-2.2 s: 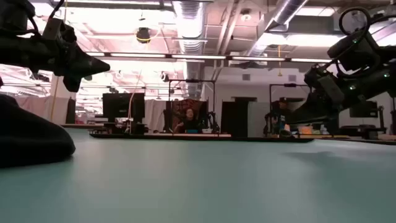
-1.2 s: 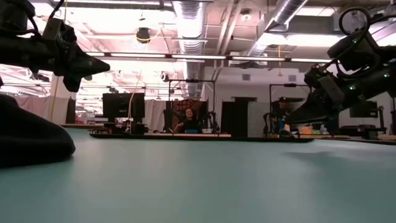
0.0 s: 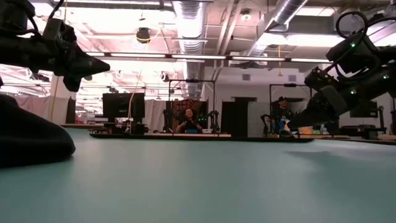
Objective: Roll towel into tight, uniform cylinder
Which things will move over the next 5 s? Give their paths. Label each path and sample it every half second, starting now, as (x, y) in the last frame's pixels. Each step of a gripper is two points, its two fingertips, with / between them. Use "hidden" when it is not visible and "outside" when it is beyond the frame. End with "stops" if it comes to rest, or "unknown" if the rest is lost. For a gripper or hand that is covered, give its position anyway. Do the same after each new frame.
black towel with white tag: (30, 135) (30, 135) (30, 135) (30, 135) (30, 135) (30, 135) (30, 135) (31, 134) (49, 127) (87, 112) (126, 110)
robot's left gripper: (109, 67)/(109, 67) (109, 67)/(109, 67) (108, 46)/(108, 44) (96, 55)/(90, 46) (48, 55)/(24, 42) outside outside outside outside (139, 2)/(139, 2) (179, 11)/(179, 11)
robot's right gripper: (283, 128)/(283, 129) (280, 121)/(281, 125) (272, 100)/(273, 104) (252, 42)/(250, 48) (247, 36)/(245, 42) (247, 38)/(245, 43) (249, 43)/(246, 48) (249, 48)/(247, 53) (250, 42)/(247, 49) (253, 17)/(248, 26) (226, 30)/(225, 37)

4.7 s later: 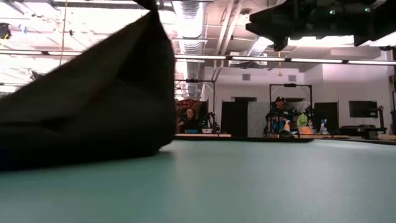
black towel with white tag: (103, 107) (142, 111) (150, 115) (154, 116) (167, 118) (201, 105) (255, 100) (271, 102) (269, 102) (263, 100) (259, 99)
robot's left gripper: (159, 9)/(159, 9) (184, 11)/(184, 11) (185, 12)/(185, 12) (188, 17)/(188, 17) (185, 18)/(185, 18) (177, 31)/(177, 31) (174, 30)/(174, 30) (212, 46)/(212, 46) (212, 74)/(212, 74) (222, 71)/(223, 71) (233, 96)/(235, 96)
robot's right gripper: (247, 21)/(243, 30) (208, 35)/(210, 42) (181, 75)/(190, 79) (179, 84)/(181, 85) (195, 53)/(195, 53) (244, 25)/(244, 25) (264, 14)/(264, 14) (264, 15)/(264, 15) (262, 10)/(262, 10) (248, 2)/(248, 2) outside

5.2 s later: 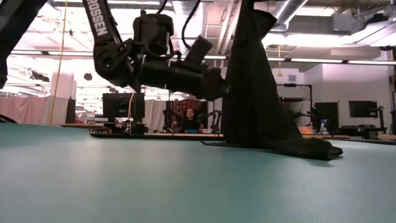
black towel with white tag: (259, 99) (259, 98) (259, 98) (259, 97) (257, 95) (255, 94) (252, 95) (245, 98) (241, 99) (244, 105) (246, 111)
robot's left gripper: (237, 87)/(238, 88) (242, 91)/(243, 91) (241, 110)/(242, 111) (239, 100)/(246, 105) (238, 94)/(246, 98) (237, 88)/(247, 91) (237, 95)/(246, 102) (234, 88)/(234, 88) (201, 65)/(201, 65) (180, 80)/(180, 80) (182, 78)/(182, 78)
robot's right gripper: (246, 2)/(246, 2) outside outside outside outside outside outside (245, 10)/(245, 10) (252, 18)/(252, 18) (252, 24)/(252, 24) (250, 27)/(250, 27)

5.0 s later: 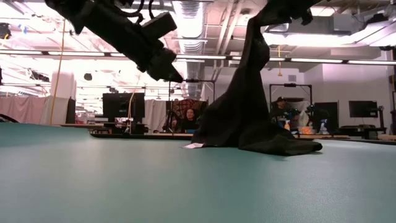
black towel with white tag: (246, 111) (246, 111) (246, 111) (246, 111) (245, 112) (235, 106) (223, 94) (219, 86) (216, 79) (213, 74) (208, 69)
robot's left gripper: (182, 78)/(182, 78) (207, 124)/(206, 125) (209, 126)/(211, 135) (206, 147)/(209, 152) (198, 150)/(198, 150) (182, 77)/(182, 77) (167, 45)/(167, 45) (164, 27)/(164, 27) (164, 15)/(164, 15) outside outside
robot's right gripper: (250, 27)/(250, 27) (250, 27)/(250, 27) (251, 28)/(251, 28) (250, 28)/(250, 28) (249, 28)/(249, 28) (248, 31)/(248, 31) (247, 15)/(247, 15) (252, 12)/(252, 12) (255, 12)/(255, 12) outside outside

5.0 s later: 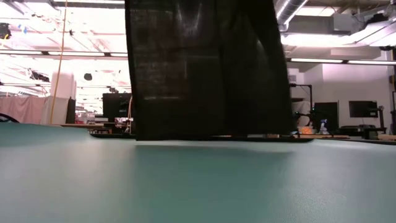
black towel with white tag: (209, 69) (193, 67) (195, 102) (184, 115) (187, 118) (188, 111) (187, 111) (186, 120) (180, 141) stops
robot's left gripper: outside outside (140, 47)/(140, 47) (139, 63)/(139, 63) (138, 74)/(138, 74) (132, 65)/(132, 65) (121, 67)/(121, 67) (112, 85)/(112, 86) (113, 83)/(106, 80) (139, 98)/(137, 97) (135, 122)/(136, 122)
robot's right gripper: outside outside (253, 56)/(253, 56) (242, 86)/(242, 86) (240, 85)/(240, 84) (239, 68)/(239, 68) (252, 77)/(252, 77) (252, 84)/(254, 84) (254, 88)/(256, 87) (243, 94)/(246, 93) (240, 102)/(243, 101)

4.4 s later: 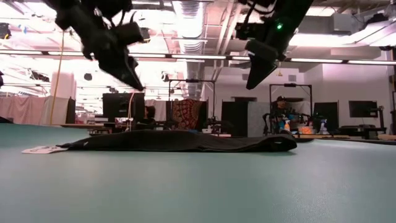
black towel with white tag: (179, 142) (179, 142) (179, 142) (179, 142) (177, 142) (180, 128) (186, 105) (191, 86) (192, 83) (193, 76) (200, 76)
robot's left gripper: (142, 89)/(139, 87) (136, 116)/(136, 115) (132, 134)/(133, 134) (130, 137)/(131, 137) (124, 140)/(124, 140) (126, 133)/(126, 133) (139, 76)/(139, 76) (135, 37)/(135, 37) (131, 39)/(131, 39) (126, 17)/(126, 17) (141, 35)/(141, 35)
robot's right gripper: (245, 92)/(248, 90) (243, 99)/(246, 98) (238, 113)/(240, 112) (248, 143)/(250, 142) (249, 148)/(249, 147) (250, 127)/(250, 127) (249, 81)/(249, 81) (256, 53)/(256, 53) (251, 38)/(251, 38) (257, 13)/(257, 13) (255, 34)/(255, 34)

